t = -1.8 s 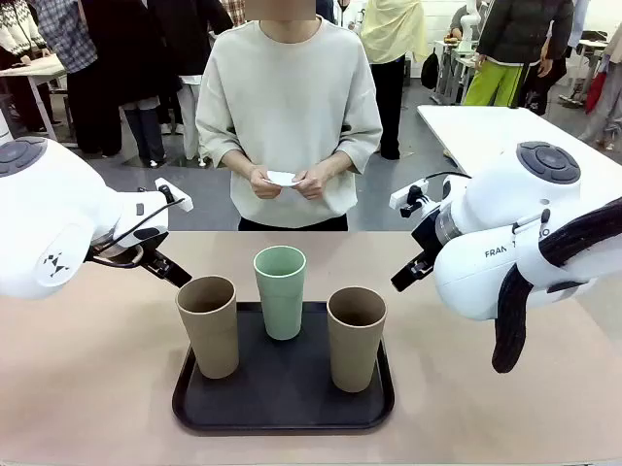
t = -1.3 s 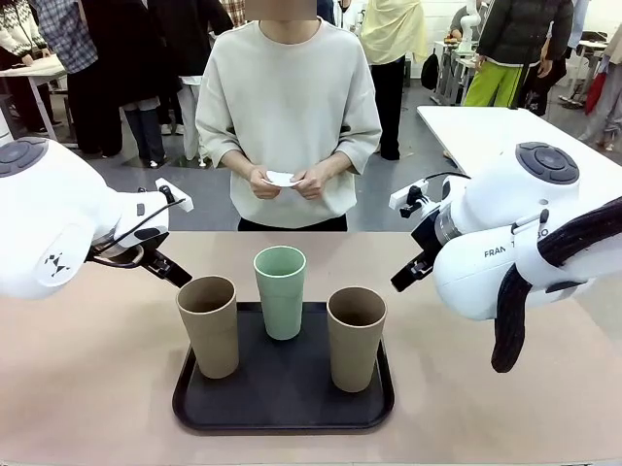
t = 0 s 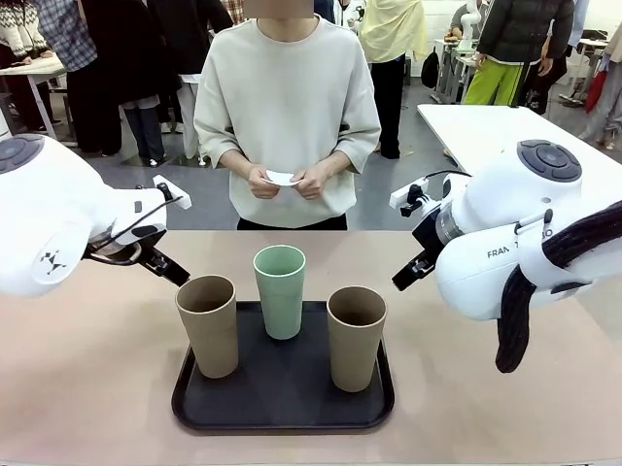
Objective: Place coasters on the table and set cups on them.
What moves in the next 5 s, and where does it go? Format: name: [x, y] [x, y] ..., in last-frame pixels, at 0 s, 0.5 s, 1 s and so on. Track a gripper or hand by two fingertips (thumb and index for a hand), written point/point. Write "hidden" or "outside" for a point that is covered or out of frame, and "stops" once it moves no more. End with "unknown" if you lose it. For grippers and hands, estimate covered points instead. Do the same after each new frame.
white paper coaster: [282, 180] [282, 180] [283, 181] [283, 181] [283, 181] [283, 181] [286, 186] [287, 215] [289, 256] [290, 264] [290, 265]
white paper coaster: [279, 178] [280, 178] [280, 179] [280, 179] [280, 179] [280, 180] [280, 183] [274, 184] [269, 182] [266, 186] [262, 192]
hand on the left: [269, 179]/[279, 186] [270, 179]/[280, 187] [270, 180]/[280, 187] [269, 180]/[278, 187] [270, 180]/[280, 188] [271, 181]/[281, 189] [270, 182]/[277, 190] [265, 181]/[271, 190] [259, 179]/[265, 189] [256, 184]/[262, 193] [254, 191]/[259, 200]
hand on the right: [291, 180]/[293, 186] [292, 180]/[294, 187] [293, 180]/[294, 187] [292, 180]/[294, 187] [292, 180]/[294, 187] [294, 180]/[294, 187] [296, 186]/[294, 193] [297, 216]/[296, 222] [298, 247]/[301, 257] [287, 230]/[290, 240] [273, 203]/[275, 210]
robot's left gripper: [186, 286]/[155, 265] [138, 253]/[102, 232] [102, 271]/[67, 248] [124, 260]/[98, 254] [65, 188]/[72, 222] outside/[2, 246] outside stops
robot's right gripper: [429, 262]/[396, 284] [472, 248]/[437, 275] [522, 249]/[475, 281] [500, 257]/[461, 267] [536, 260]/[526, 224] [615, 266]/[612, 216] outside stops

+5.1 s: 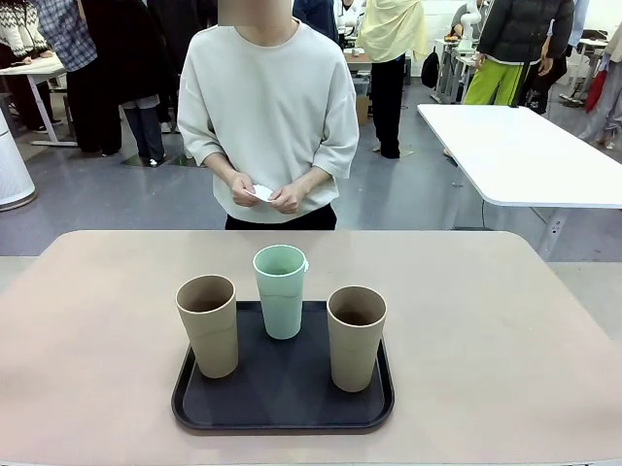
white paper coaster: [261, 193] [260, 194] [268, 191] [276, 189] stops
hand on the left: [254, 192]/[259, 201] [253, 193]/[258, 202] [261, 190]/[266, 199] [269, 187]/[275, 195] [273, 185]/[279, 193] [273, 186]/[279, 194] [274, 186]/[280, 194] [274, 187]/[280, 195] [275, 187]/[281, 196] [273, 188]/[281, 197] [268, 189]/[278, 199]
hand on the right: [270, 197]/[272, 204] [269, 198]/[271, 205] [278, 194]/[280, 200] [286, 191]/[287, 197] [289, 188]/[289, 195] [289, 189]/[288, 196] [290, 189]/[289, 195] [290, 189]/[290, 196] [292, 189]/[292, 197] [291, 190]/[291, 197] [288, 191]/[286, 198]
robot's left gripper: outside outside outside outside outside/[14, 245] [55, 279]/[87, 243] [113, 296]/[135, 262] [138, 312]/[156, 279] [135, 309]/[153, 277] [135, 333]/[161, 294] [157, 321]/[174, 283]

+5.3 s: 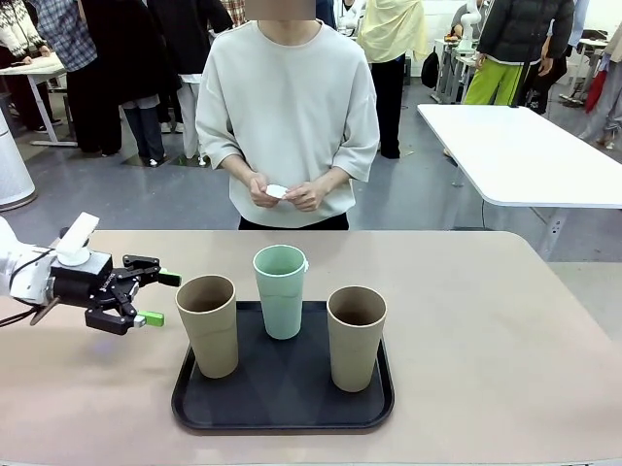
brown cup: [209, 325] [209, 325] [209, 325] [209, 325] [209, 325] [210, 325] [216, 327] [216, 328] [218, 329] [218, 327] [206, 294]
robot's left gripper: [164, 320]/[181, 282] [171, 334]/[189, 297] [172, 343]/[190, 307] [175, 345]/[193, 308] [179, 346]/[198, 309] [190, 344]/[210, 307] [204, 351]/[225, 313] [212, 361]/[233, 323] [229, 356]/[239, 337] [232, 353]/[240, 339] [208, 330]/[228, 299]

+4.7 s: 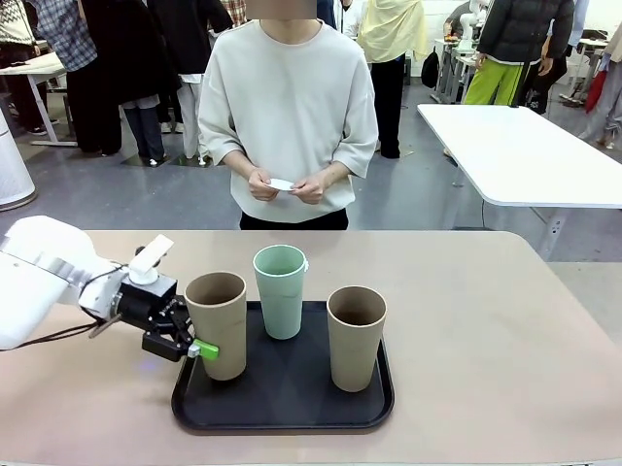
brown cup: [218, 324] [198, 273] [178, 222] [177, 186] [192, 134] [233, 152] [250, 158] [250, 161] [262, 174] [271, 188] [273, 191]
robot's left gripper: [220, 359]/[240, 327] [198, 299]/[218, 266] [182, 256]/[204, 226] [183, 254]/[206, 223] [197, 158]/[213, 143] [240, 176]/[250, 157] [256, 182]/[265, 162] [254, 181]/[263, 162] [267, 191]/[274, 175] [277, 209]/[282, 193] [283, 210]/[286, 192]

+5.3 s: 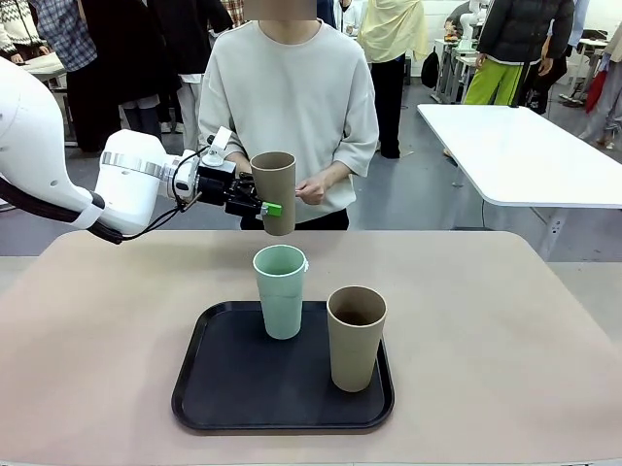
brown cup: [275, 192] [276, 198] [278, 208] [283, 215] [288, 222] [289, 227] [290, 229] stops
robot's left gripper: [282, 211]/[286, 194] [281, 212]/[285, 195] [283, 223]/[286, 206] [293, 233]/[295, 216] [294, 238]/[296, 222] [294, 242]/[296, 227] [294, 245]/[297, 230] [294, 247]/[297, 232] stops

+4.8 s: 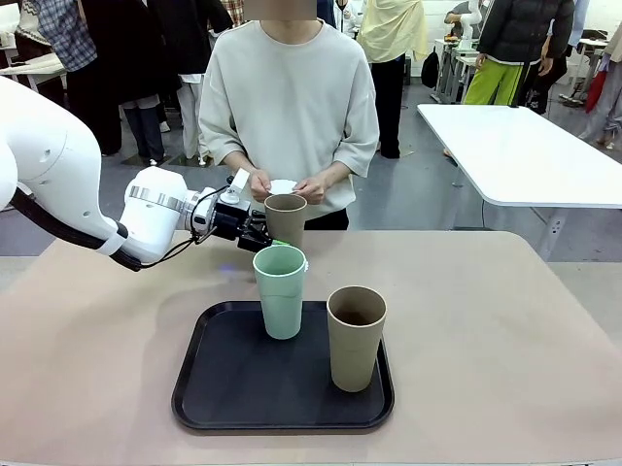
robot's left gripper: [290, 250]/[294, 233] [291, 250]/[294, 234] [290, 248]/[294, 232] [290, 248]/[294, 233] [289, 251]/[294, 234] [288, 251]/[294, 235] [287, 252]/[293, 235] [283, 261]/[291, 241] [280, 265]/[288, 245] [274, 267]/[282, 246] [266, 266]/[275, 243]

